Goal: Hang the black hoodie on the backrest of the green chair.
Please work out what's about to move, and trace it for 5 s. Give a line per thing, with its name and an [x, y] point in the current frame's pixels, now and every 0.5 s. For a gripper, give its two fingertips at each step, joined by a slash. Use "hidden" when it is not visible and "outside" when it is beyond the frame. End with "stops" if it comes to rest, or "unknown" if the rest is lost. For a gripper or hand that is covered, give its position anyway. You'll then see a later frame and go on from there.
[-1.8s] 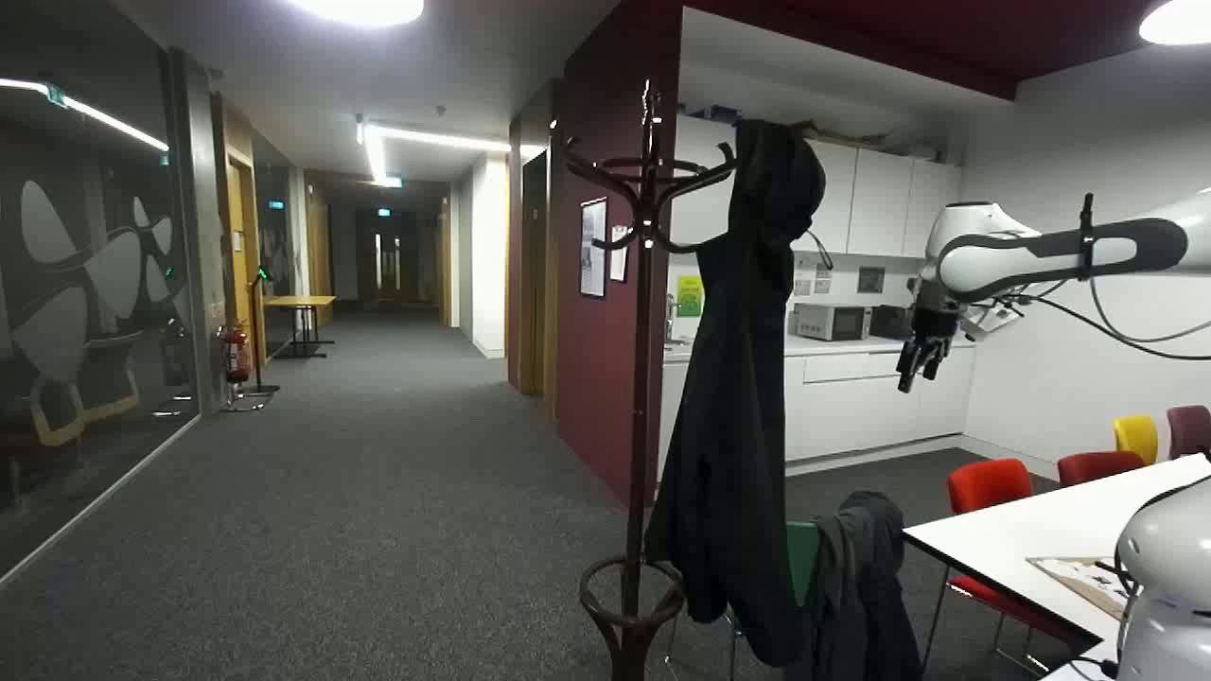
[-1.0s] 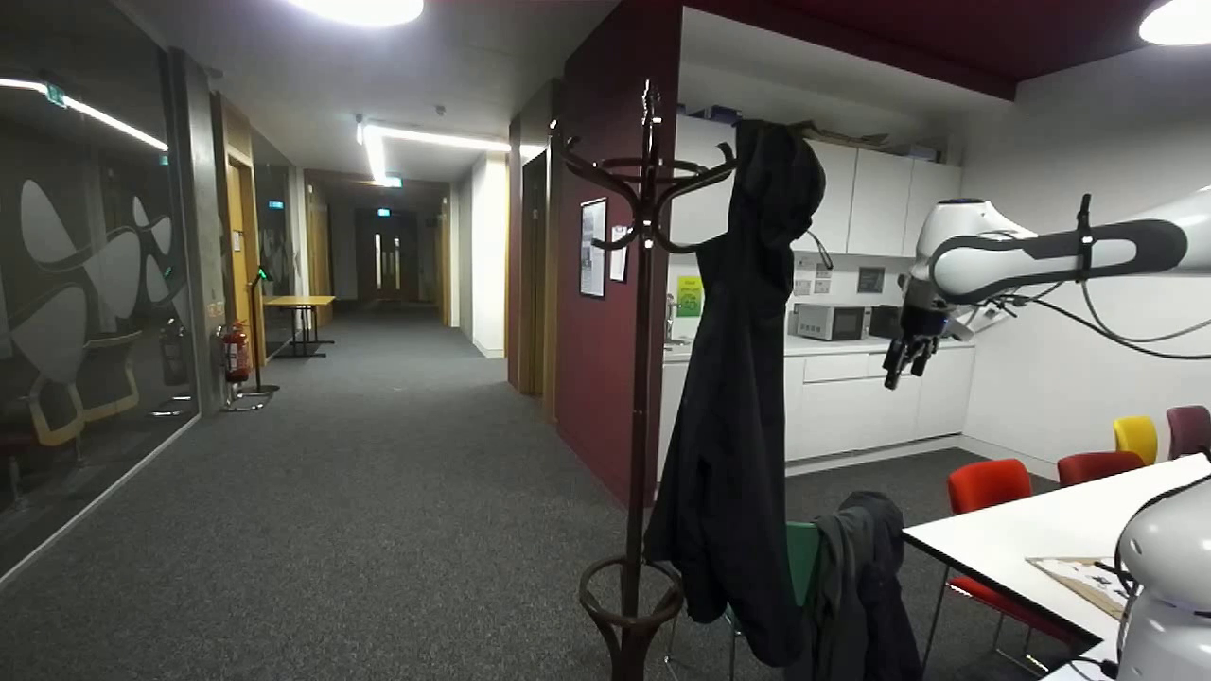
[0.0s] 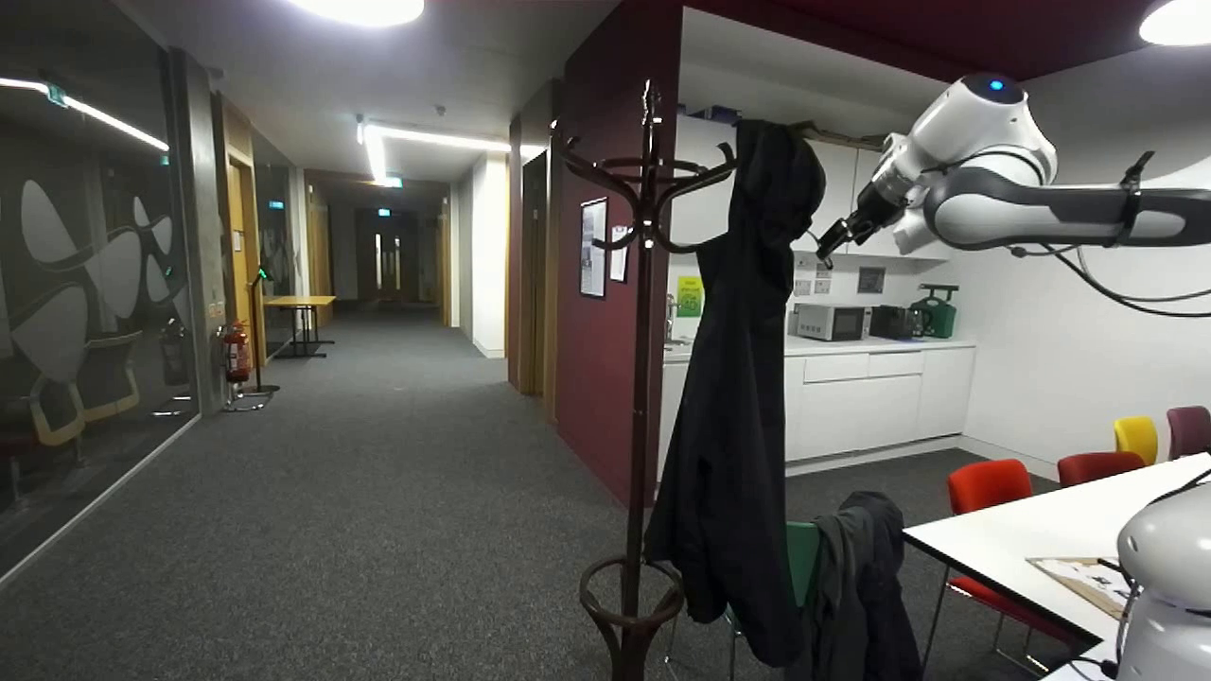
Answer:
gripper: [854, 241]/[820, 256] [848, 180]/[813, 198] [850, 218]/[814, 235] [872, 223]/[829, 233] [860, 210]/[818, 216] [833, 202]/[799, 202] [817, 175]/[787, 180] [820, 153]/[791, 163] [818, 152]/[790, 167] [796, 168]/[785, 174] [798, 156]/[797, 156]

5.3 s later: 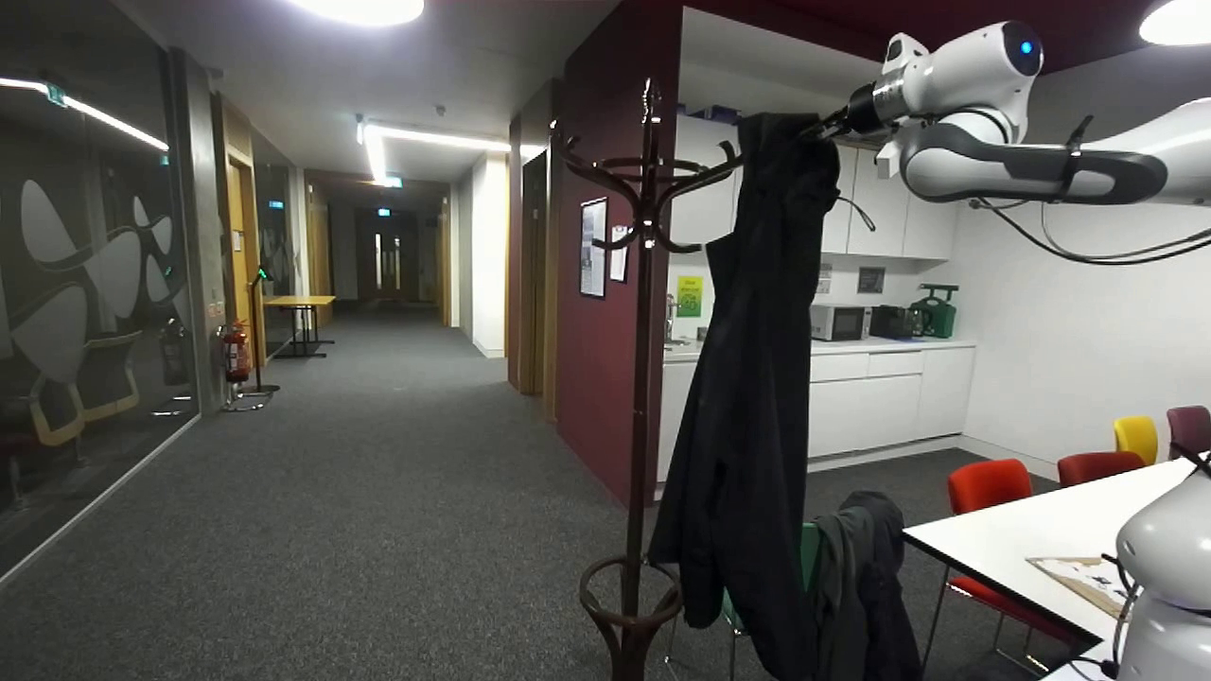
black hoodie: [751, 412] [785, 429] [806, 450] [841, 470] [875, 491] [903, 507] [903, 508] [902, 510] [899, 513] [891, 510] [878, 513]
gripper: [804, 134]/[803, 135] [800, 135]/[799, 136] [822, 163]/[821, 164] [878, 221]/[876, 222] [923, 267]/[921, 268] [933, 294]/[931, 295] [932, 294]/[931, 295] [932, 296]/[931, 297] [932, 307]/[931, 307] [910, 294]/[908, 294] [889, 294]/[888, 294]

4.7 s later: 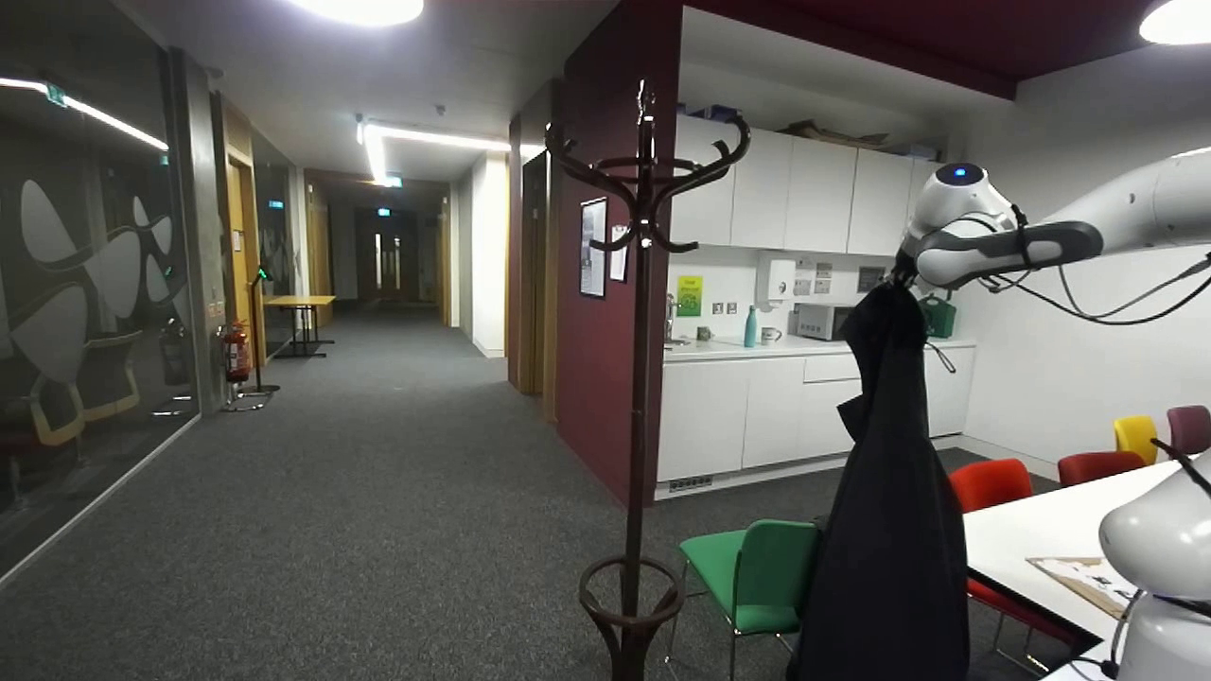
black hoodie: [885, 511] [871, 514] [870, 519] [870, 523] [870, 522] [868, 519] [857, 525] [855, 529] [853, 534] [851, 541] [850, 552]
gripper: [897, 296]/[896, 296] [887, 293]/[886, 294] [884, 296]/[883, 297] [886, 309]/[884, 310] [881, 301]/[880, 301] [853, 299]/[852, 300] [843, 311]/[842, 312] [841, 323]/[840, 323] [838, 323]/[837, 324] [838, 339]/[837, 339] [840, 372]/[839, 372]

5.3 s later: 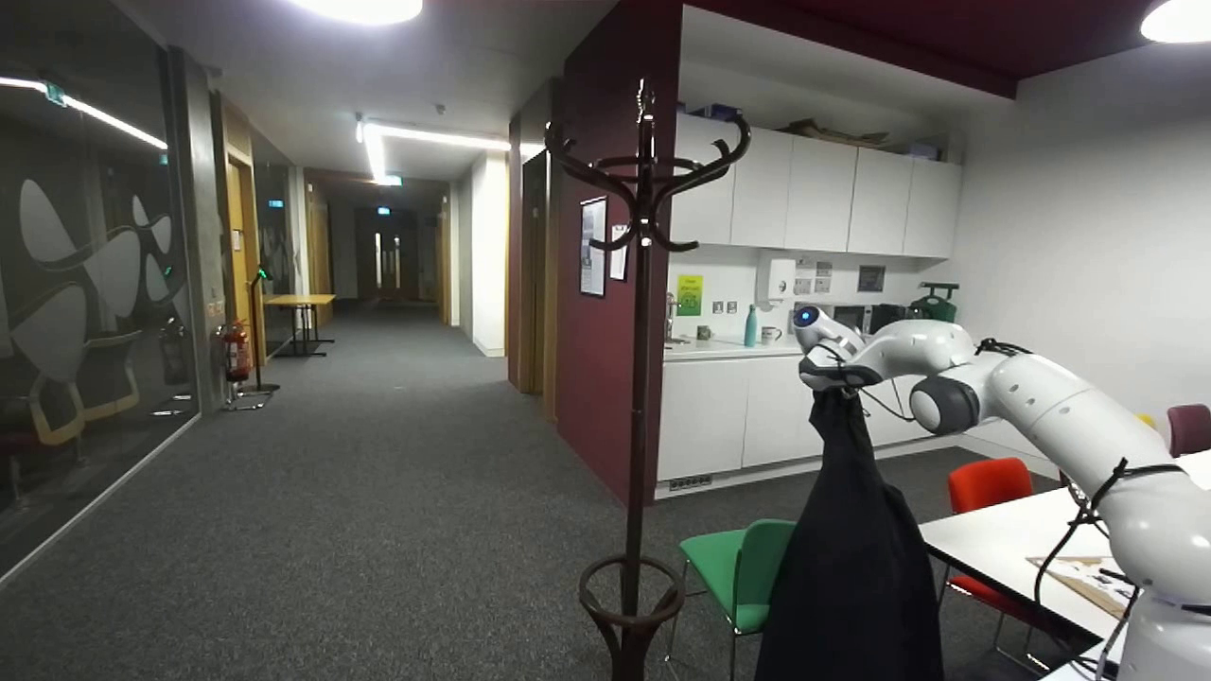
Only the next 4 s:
black hoodie: [850, 560] [850, 560] [850, 560] [850, 562] [853, 574] [855, 585] stops
gripper: [834, 379]/[833, 379] [836, 375]/[828, 377] [844, 367]/[821, 376] [847, 364]/[818, 374] [832, 344]/[801, 345] [817, 324]/[787, 319] [820, 307]/[790, 301] [830, 305]/[798, 304] [832, 299]/[800, 299]

